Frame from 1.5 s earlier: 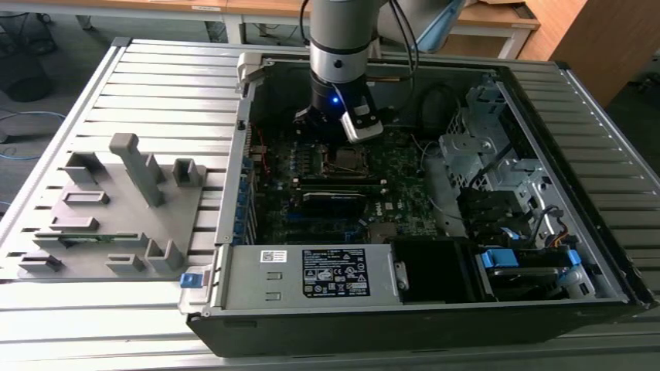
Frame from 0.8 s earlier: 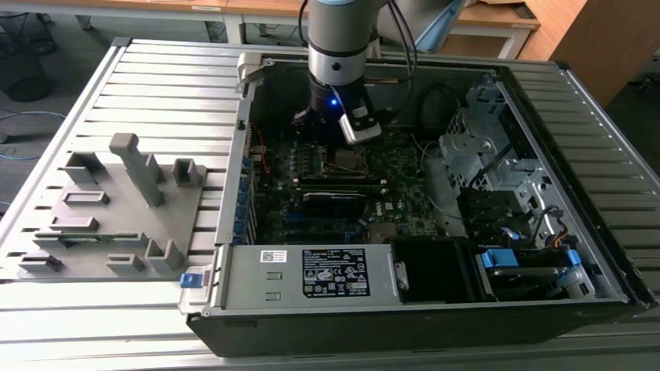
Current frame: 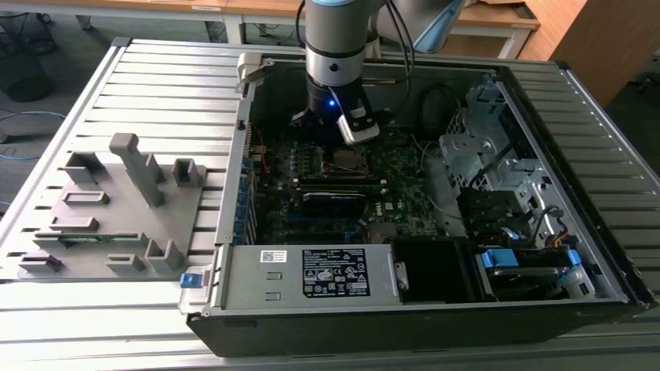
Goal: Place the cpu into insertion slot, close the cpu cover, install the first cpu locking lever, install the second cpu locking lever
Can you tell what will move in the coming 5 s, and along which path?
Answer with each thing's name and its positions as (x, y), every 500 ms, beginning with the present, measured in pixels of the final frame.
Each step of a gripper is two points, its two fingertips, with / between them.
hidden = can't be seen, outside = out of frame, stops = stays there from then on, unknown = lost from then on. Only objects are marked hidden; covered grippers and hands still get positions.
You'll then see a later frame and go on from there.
gripper: (332, 161)/(332, 161) (332, 161)/(331, 161) (332, 161)/(331, 161) (332, 160)/(331, 160) (331, 161)/(331, 161) (332, 161)/(331, 161) (332, 158)/(331, 158) (332, 155)/(332, 155) (334, 155)/(334, 155) (341, 155)/(341, 155) (344, 154)/(344, 154)

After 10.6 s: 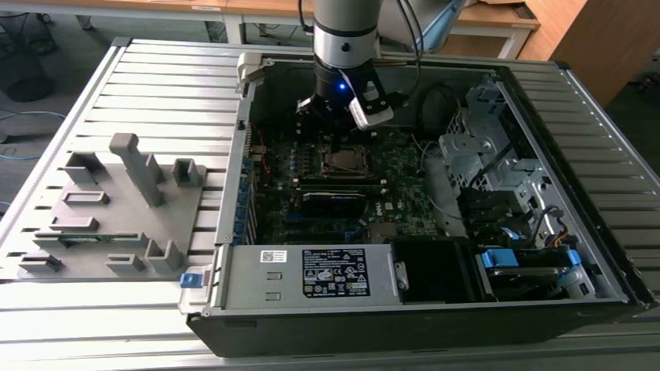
gripper: (338, 150)/(337, 150) (330, 151)/(330, 151) (330, 151)/(329, 151) (330, 148)/(330, 148) (330, 144)/(330, 144) (330, 141)/(330, 141) (328, 141)/(328, 141) (322, 141)/(322, 141) (321, 140)/(321, 140) stops

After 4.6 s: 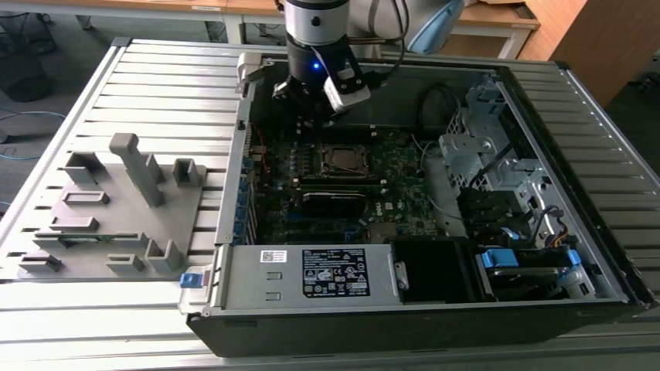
metal cpu locking lever: (319, 136) (319, 136) (319, 136) (319, 136) (319, 136) (319, 136) (319, 136) (319, 135) (323, 135) (330, 136) (336, 137)
gripper: (321, 139)/(321, 139) (320, 135)/(319, 135) (314, 134)/(314, 134) (311, 129)/(311, 129) (310, 130)/(310, 130) (310, 126)/(310, 126) (310, 122)/(309, 122) (310, 122)/(310, 122) (316, 122)/(316, 122) (327, 122)/(326, 122) (335, 122)/(334, 122)

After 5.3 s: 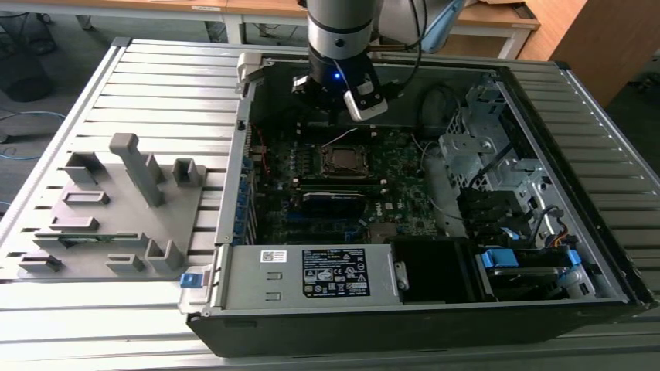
gripper: (335, 122)/(334, 122) (335, 124)/(335, 124) (337, 128)/(337, 128) (342, 130)/(342, 130) (344, 132)/(344, 132) (346, 133)/(346, 133) stops

